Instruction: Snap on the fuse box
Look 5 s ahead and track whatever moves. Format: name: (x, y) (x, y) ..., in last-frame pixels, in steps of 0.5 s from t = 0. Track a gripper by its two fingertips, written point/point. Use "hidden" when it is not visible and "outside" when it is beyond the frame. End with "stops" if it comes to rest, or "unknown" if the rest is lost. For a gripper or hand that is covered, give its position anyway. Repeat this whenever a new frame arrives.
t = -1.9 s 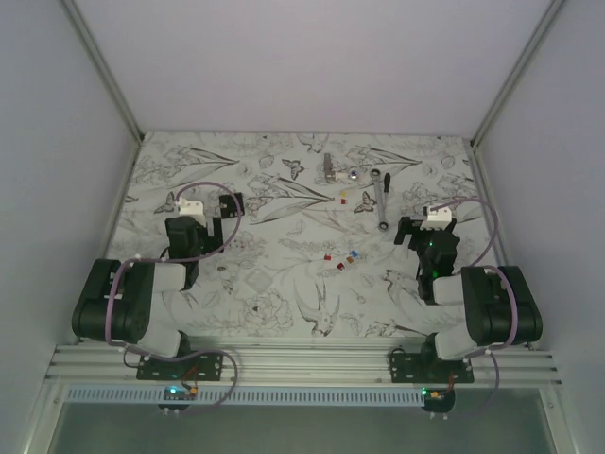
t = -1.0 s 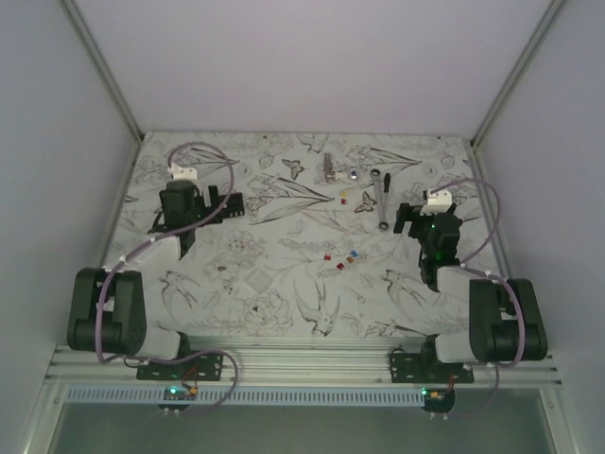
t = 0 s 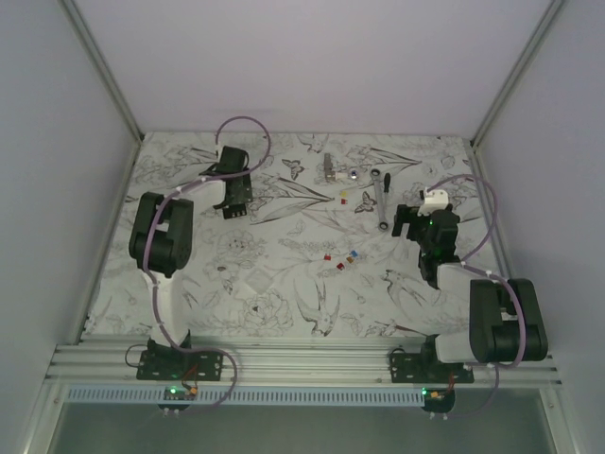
black square fuse box: (234, 206) (261, 221) (288, 249) stops
left gripper: (224, 202)/(248, 201) (249, 217)/(275, 217) (275, 244)/(303, 245) (276, 245)/(301, 247) (256, 235)/(266, 267) (243, 242)/(258, 274) (240, 243)/(257, 275) (241, 243)/(258, 275) (242, 243)/(260, 275) (247, 237)/(267, 270) (256, 218)/(279, 252)
right gripper: (393, 236)/(409, 239) (391, 237)/(407, 240) (372, 251)/(390, 252) (342, 264)/(360, 264) (323, 265)/(340, 267) (320, 266)/(334, 266) (321, 266)/(332, 266) (321, 266)/(330, 266) (322, 266)/(329, 266) (321, 267)/(326, 267) (308, 258)/(312, 261)

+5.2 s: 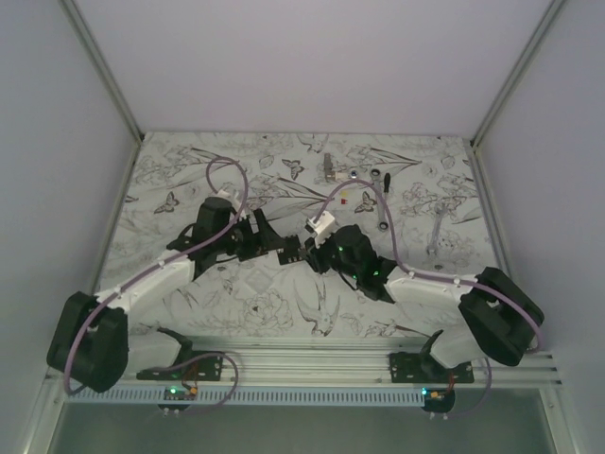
small red blade fuse: hidden (295, 253) (293, 254) (292, 254) (293, 251) (280, 238) (281, 231) (282, 227) (283, 226) (294, 223) hidden
left gripper: (259, 209)/(284, 244) (267, 215)/(289, 246) (281, 237)/(291, 248) (290, 246)/(291, 252) (293, 247)/(291, 252) (279, 231)/(277, 236) (280, 225)/(278, 229) (282, 222)/(280, 227) (283, 220)/(281, 225) (280, 222)/(281, 228) (272, 194)/(288, 221)
right gripper: (302, 253)/(305, 258) (295, 252)/(295, 257) (293, 252)/(293, 257) (292, 252)/(293, 257) (301, 242)/(295, 262) (298, 231)/(298, 240) (292, 225)/(291, 232) (285, 225)/(285, 230) (284, 224)/(284, 229) (295, 221)/(295, 225) (325, 228)/(325, 233)

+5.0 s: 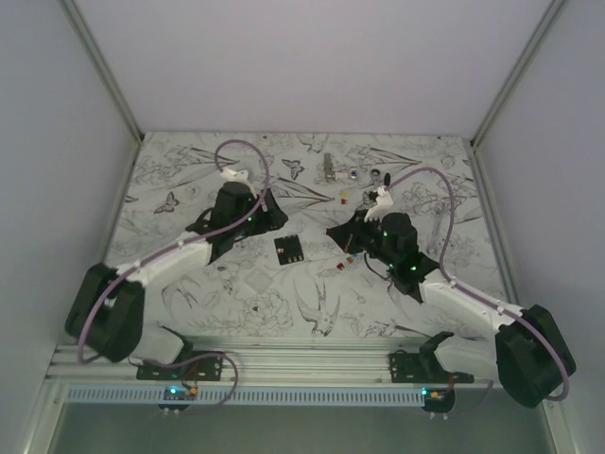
black square fuse box: (288, 250) (288, 250) (290, 258) (292, 266) (295, 273) (299, 275) stops
left gripper: (271, 192)/(288, 220) (284, 193)/(297, 225) (289, 216)/(291, 240) (294, 240)/(285, 256) (295, 252)/(284, 265) (275, 219)/(296, 250) (231, 216)/(254, 248) (221, 229)/(242, 261) stops
right gripper: (327, 229)/(327, 234) (337, 237)/(337, 242) (332, 239)/(332, 244) (327, 241)/(328, 246) (322, 243)/(324, 247) (318, 248)/(321, 251) (304, 259)/(308, 258) (301, 263)/(304, 262) stops

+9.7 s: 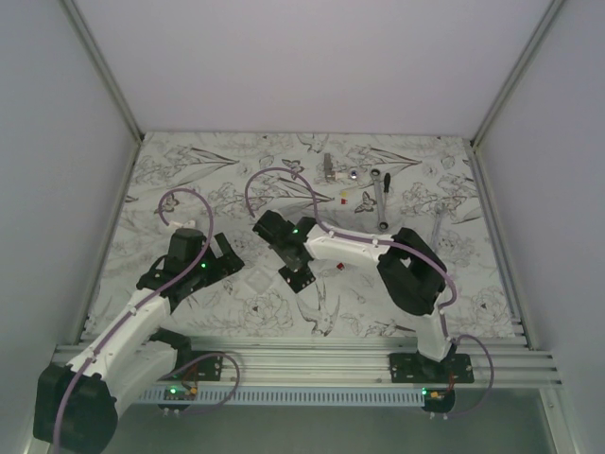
right gripper: (297, 270)/(301, 268) (296, 267)/(300, 265) (299, 263)/(302, 261) (303, 263)/(307, 261) (305, 264)/(309, 262) (305, 265)/(309, 263) (305, 266)/(309, 264) (305, 266)/(309, 264) (305, 265)/(309, 263) (305, 264)/(309, 262) (305, 259)/(309, 257)

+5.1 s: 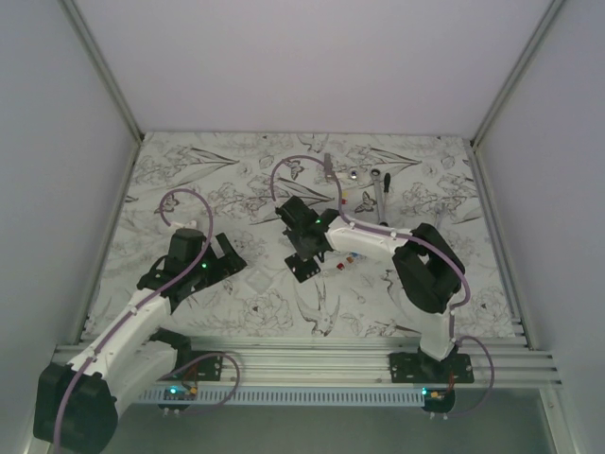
left gripper: (222, 233)/(247, 265) (222, 233)/(249, 265) (225, 234)/(252, 266) (233, 234)/(258, 269) stops
right gripper: (304, 258)/(309, 256) (302, 259)/(314, 254) (333, 260)/(346, 255) (344, 255)/(357, 254) (341, 256)/(355, 254) (338, 256)/(352, 254) (342, 257)/(355, 253) (343, 255)/(354, 250) (341, 259)/(352, 253) stops

